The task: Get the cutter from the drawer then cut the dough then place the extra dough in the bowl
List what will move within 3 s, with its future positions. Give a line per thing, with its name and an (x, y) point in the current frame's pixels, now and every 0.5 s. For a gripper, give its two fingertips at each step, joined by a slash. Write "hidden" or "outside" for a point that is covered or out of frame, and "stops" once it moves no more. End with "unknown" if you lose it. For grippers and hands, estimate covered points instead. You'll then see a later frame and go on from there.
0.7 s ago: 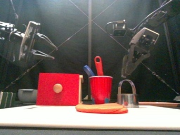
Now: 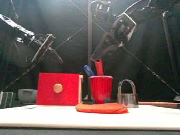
robot's left gripper: (57, 61)/(58, 58) (65, 74)/(67, 72) (67, 82)/(69, 80) (66, 83)/(68, 81) stops
robot's right gripper: (101, 48)/(99, 55) (69, 56)/(69, 58) (51, 68)/(52, 68) (47, 73)/(49, 73) (46, 75)/(48, 75) (48, 77)/(50, 77) (50, 79)/(52, 78)

